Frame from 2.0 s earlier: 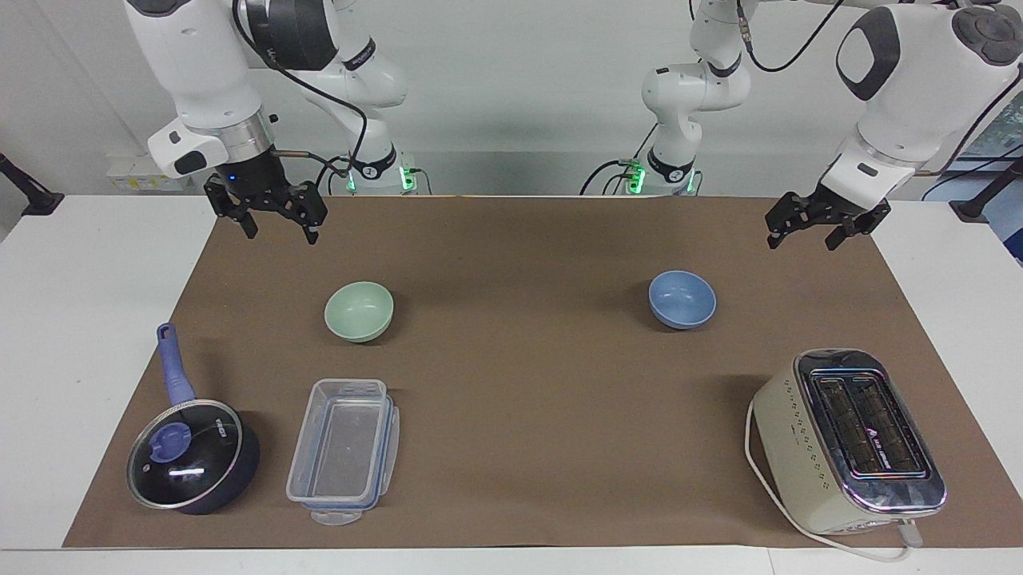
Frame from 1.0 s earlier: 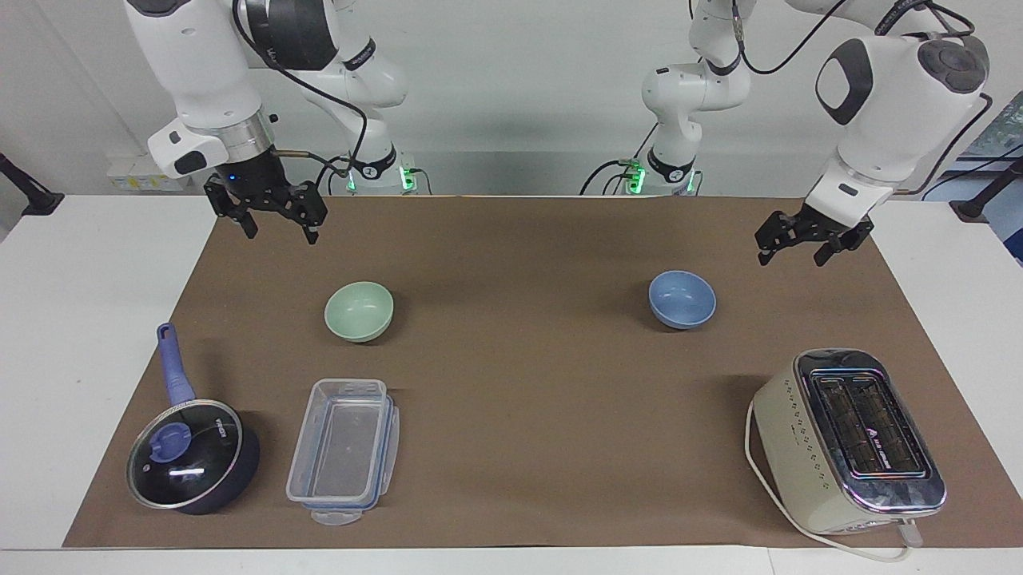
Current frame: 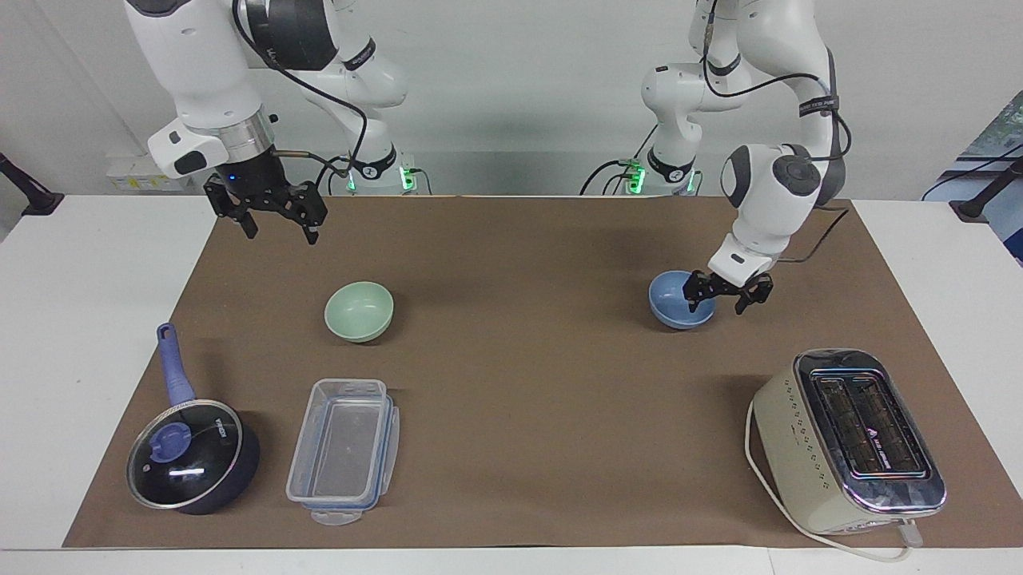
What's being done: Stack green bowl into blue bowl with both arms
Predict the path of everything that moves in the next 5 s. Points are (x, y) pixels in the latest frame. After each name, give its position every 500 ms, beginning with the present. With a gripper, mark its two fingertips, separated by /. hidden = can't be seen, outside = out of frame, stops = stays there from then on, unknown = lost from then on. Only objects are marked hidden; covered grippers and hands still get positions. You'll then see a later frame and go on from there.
blue bowl: (683, 299) (683, 299) (684, 309) (656, 297) (583, 281) (533, 276) (548, 287) stops
robot's left gripper: (696, 310)/(739, 311) (694, 319)/(715, 319) (714, 318)/(717, 318) (689, 307)/(692, 307) (610, 294)/(612, 295) (553, 293)/(560, 295) (591, 300)/(632, 305) (690, 299)/(736, 303) (756, 267)/(810, 272) (762, 249)/(817, 251) (762, 249)/(817, 251)

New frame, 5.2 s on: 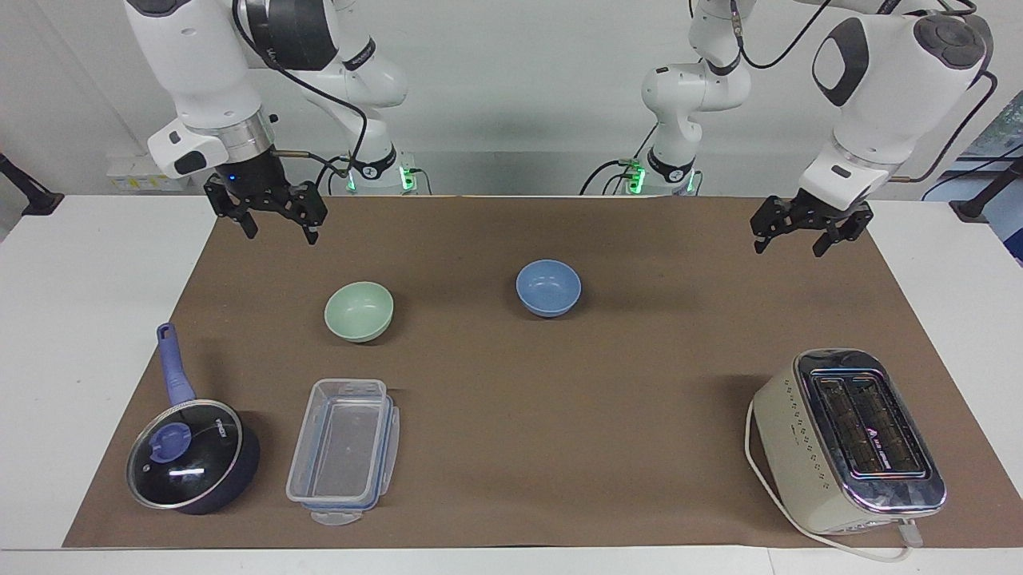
green bowl: (358, 311) (358, 311) (358, 311) (358, 311) (358, 311) (358, 311) (358, 311) (358, 311) (358, 311) (364, 310) (420, 295)
robot's right gripper: (255, 234)/(311, 239) (255, 234)/(311, 239) (255, 234)/(311, 239) (255, 234)/(311, 239) (255, 234)/(311, 239) (236, 241)/(290, 249) (262, 284)/(309, 292) (280, 299)/(322, 307) (302, 310)/(340, 314) (327, 315)/(333, 315) (386, 298)/(388, 298)

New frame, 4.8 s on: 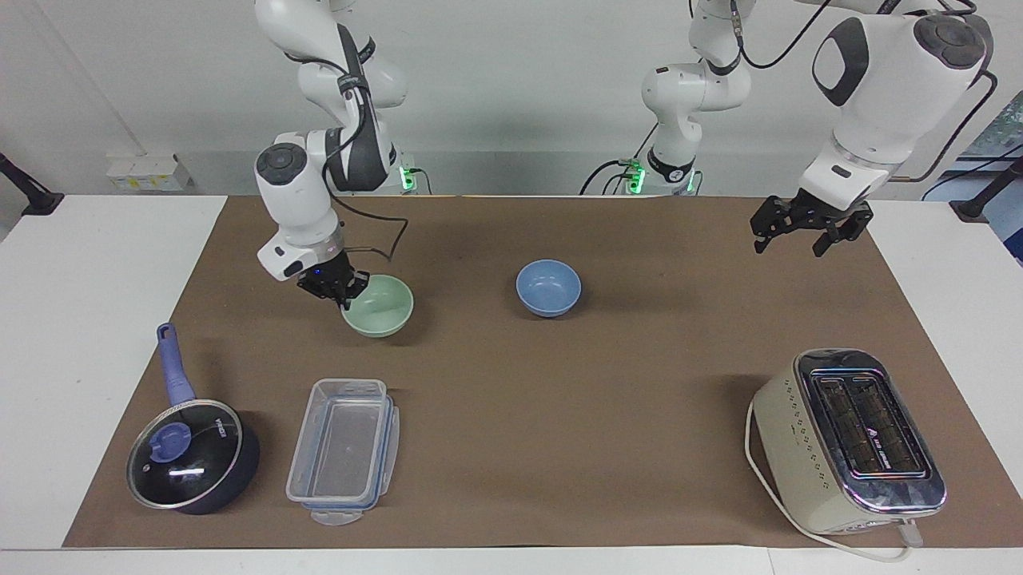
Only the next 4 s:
green bowl: (377, 305) (472, 282) (549, 271) (552, 277) stops
robot's right gripper: (344, 307)/(347, 307) (440, 287)/(443, 286) (514, 276)/(516, 276) (518, 283)/(520, 283) (516, 282)/(518, 282) (504, 281)/(531, 278) (446, 272)/(492, 272) (328, 256)/(379, 262) (282, 219)/(337, 229)

